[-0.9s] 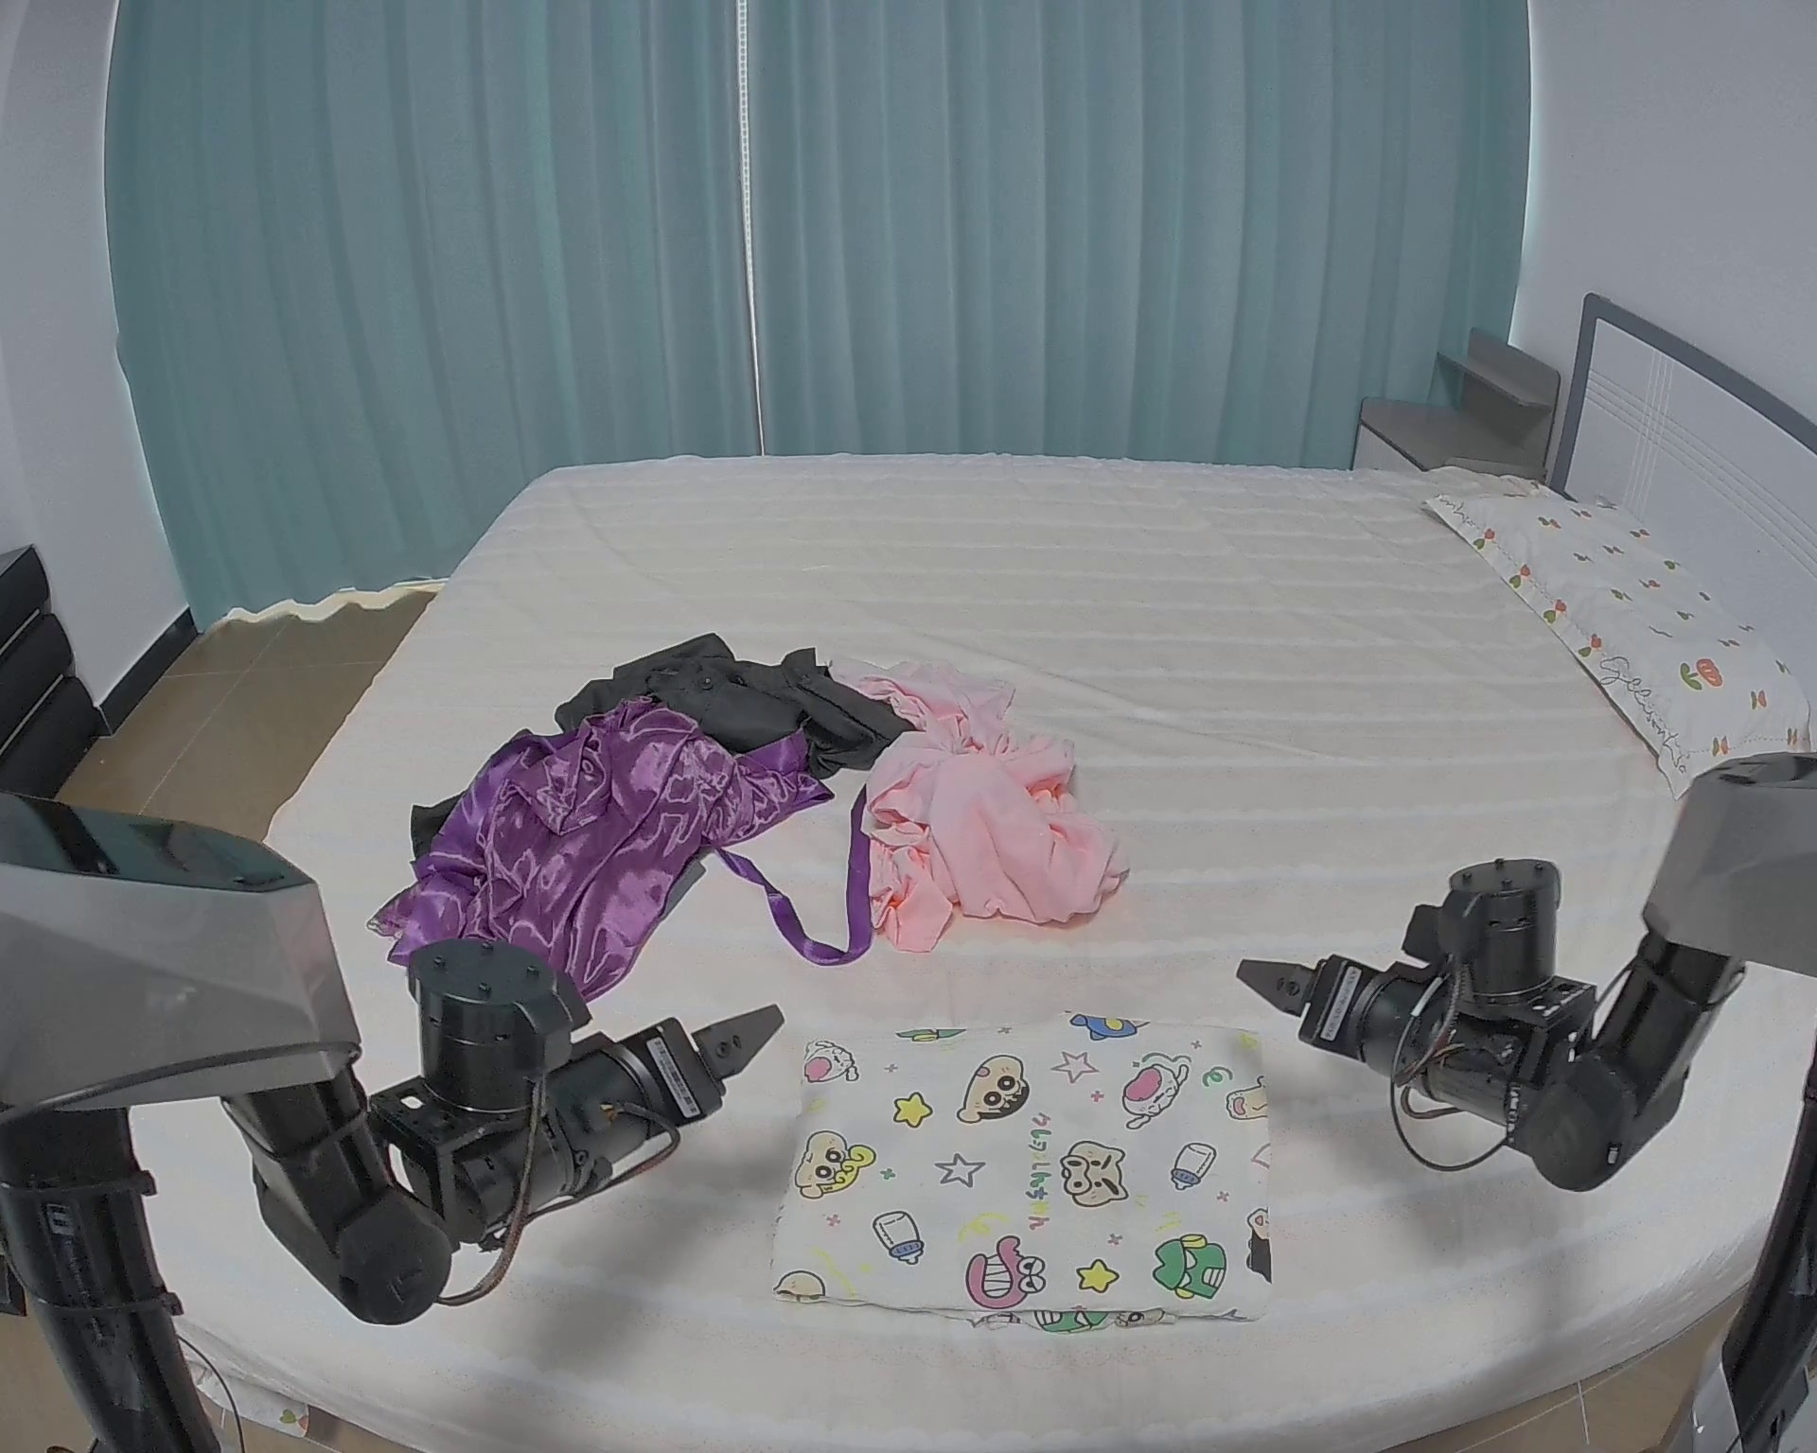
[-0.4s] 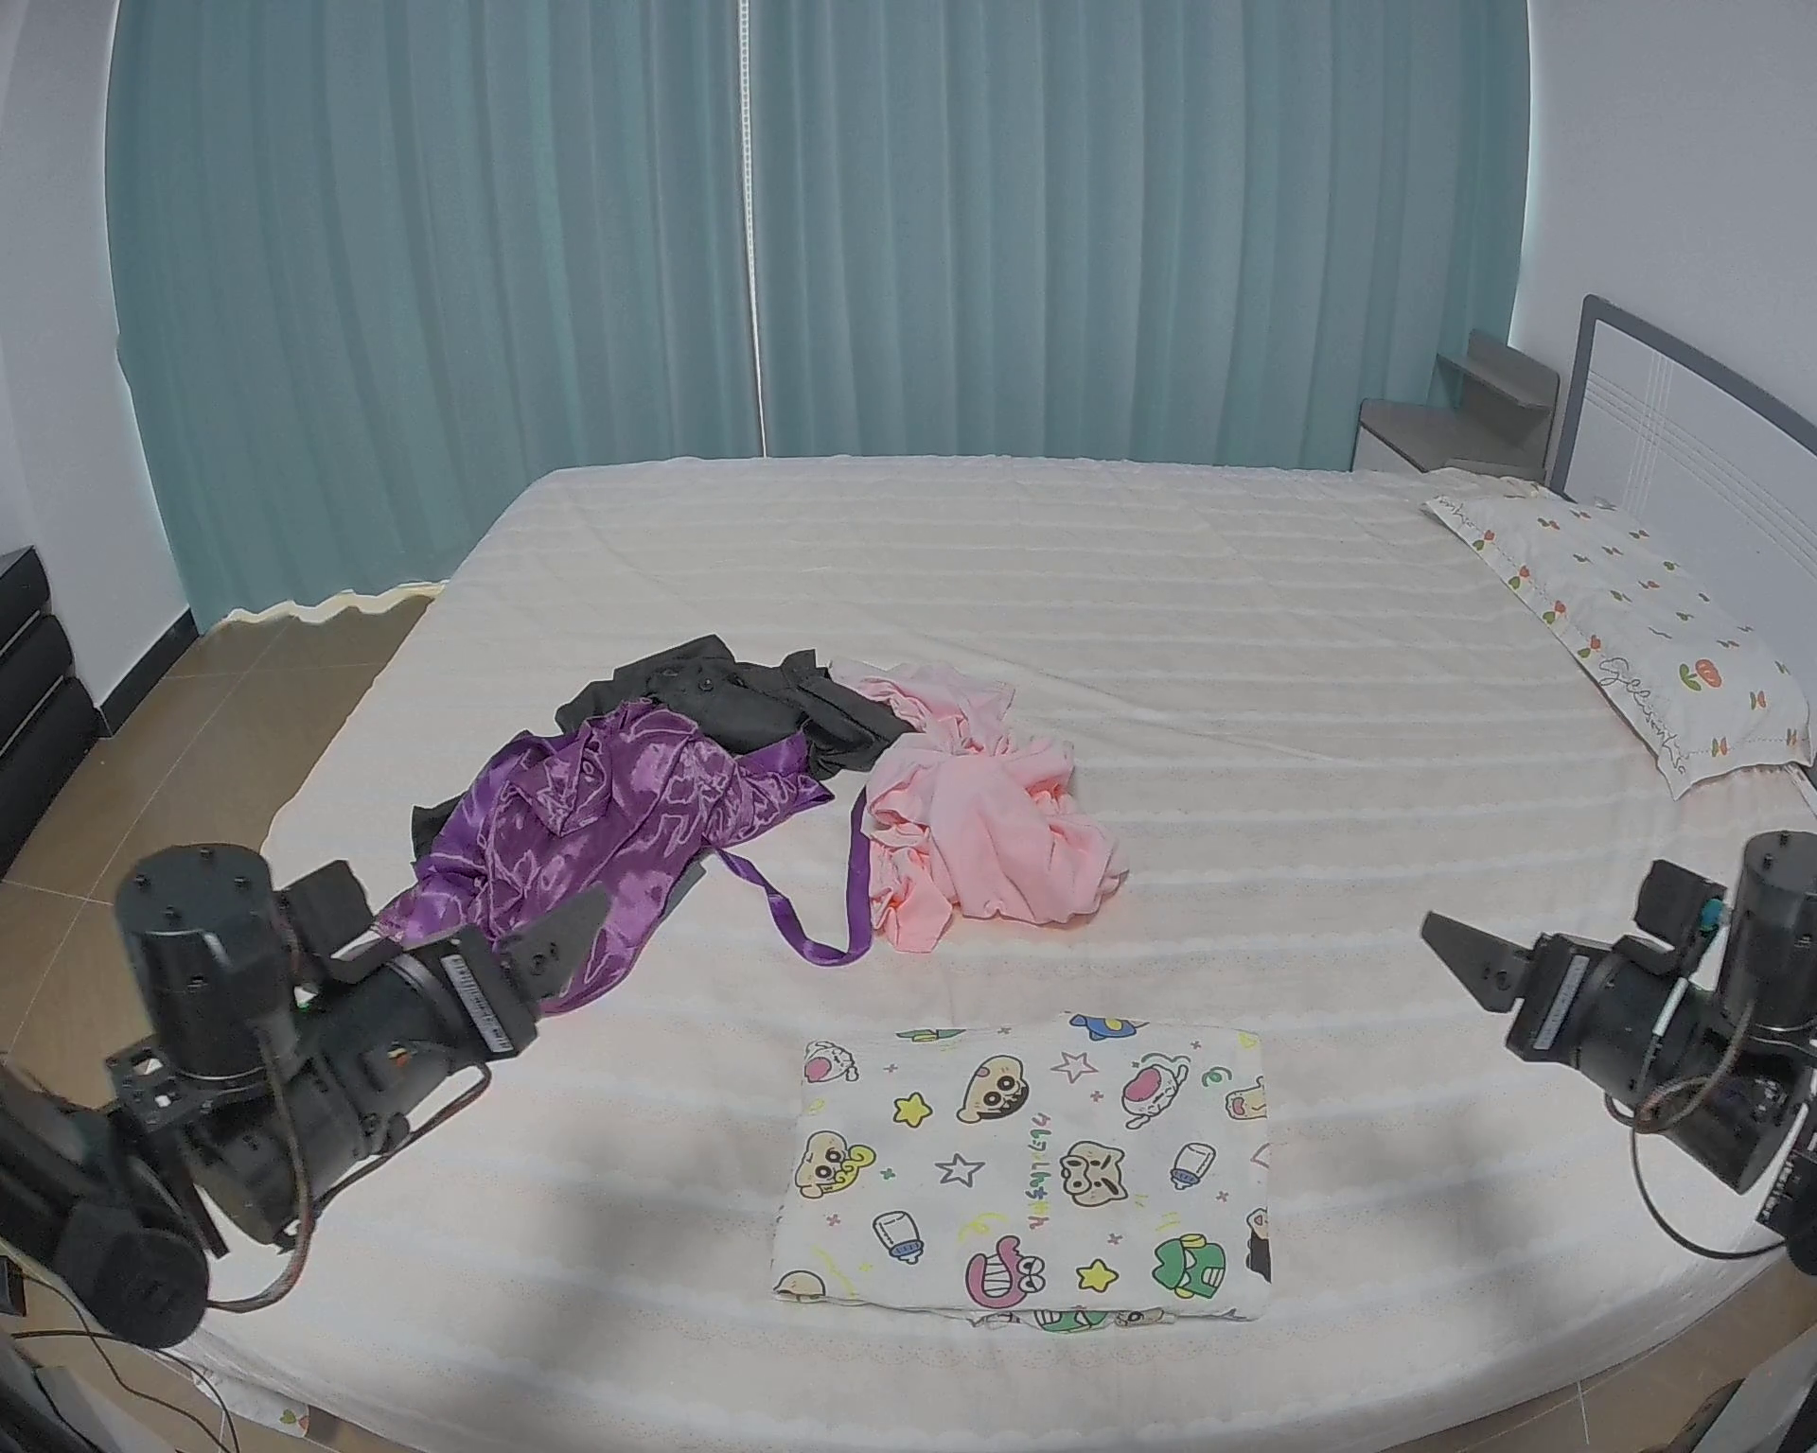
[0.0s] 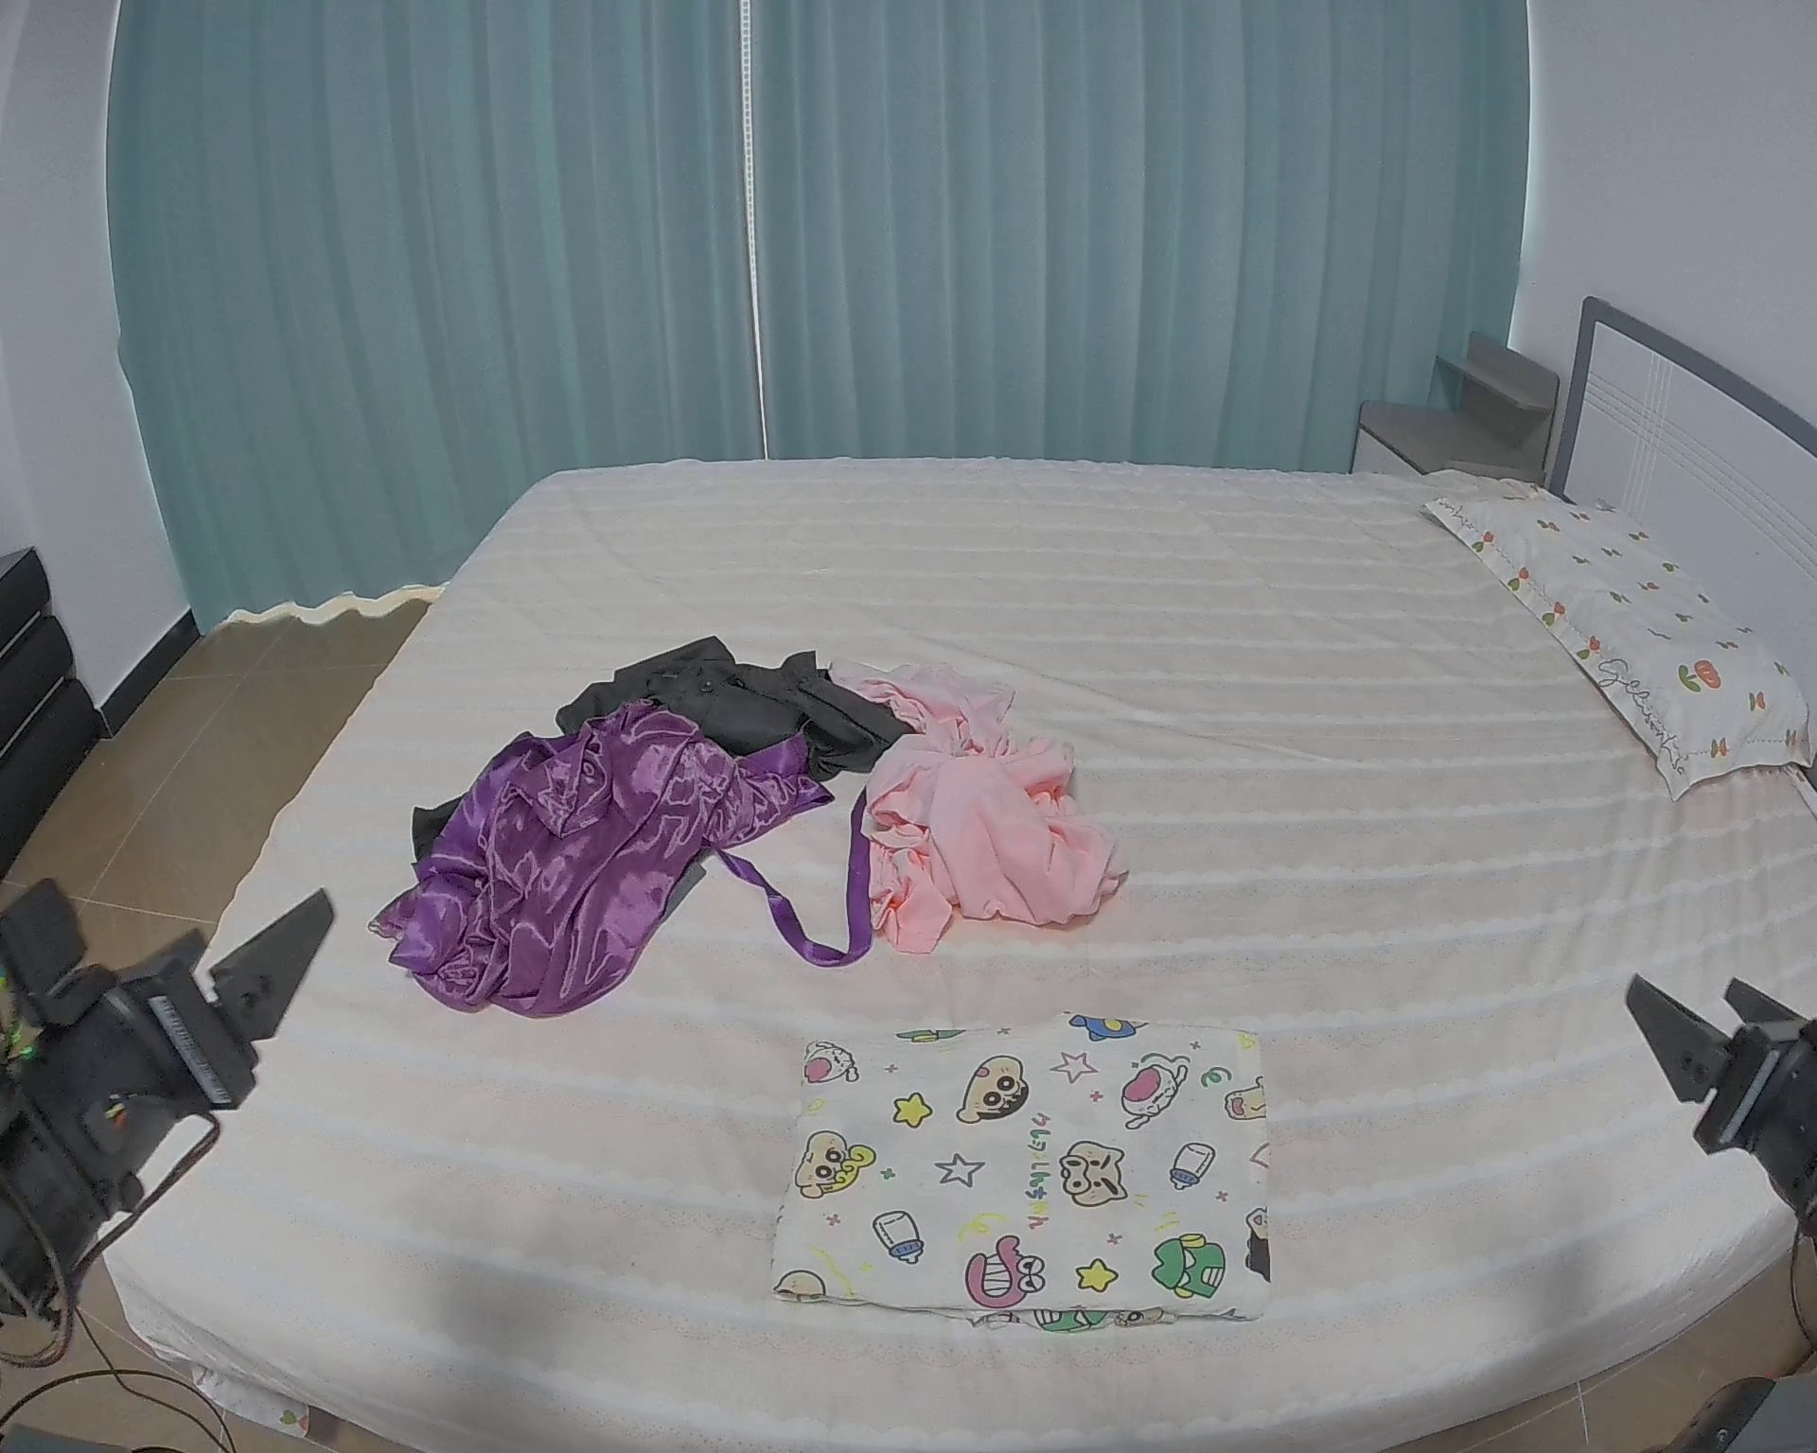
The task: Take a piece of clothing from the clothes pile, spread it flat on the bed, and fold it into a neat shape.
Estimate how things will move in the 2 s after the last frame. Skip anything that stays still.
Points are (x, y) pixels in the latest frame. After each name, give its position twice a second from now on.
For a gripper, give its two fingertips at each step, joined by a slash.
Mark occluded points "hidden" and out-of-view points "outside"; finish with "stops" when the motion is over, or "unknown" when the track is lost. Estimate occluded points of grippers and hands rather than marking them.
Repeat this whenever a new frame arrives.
robot's left gripper: (154, 942)/(272, 910) outside/(65, 1123) (94, 1196)/(229, 1294) (56, 1189)/(191, 1259) (110, 1210)/(229, 1296)
robot's right gripper: (1661, 1006)/(1754, 1004) (1724, 1189)/outside (1706, 1230)/(1806, 1174) (1722, 1209)/outside (1747, 1185)/outside

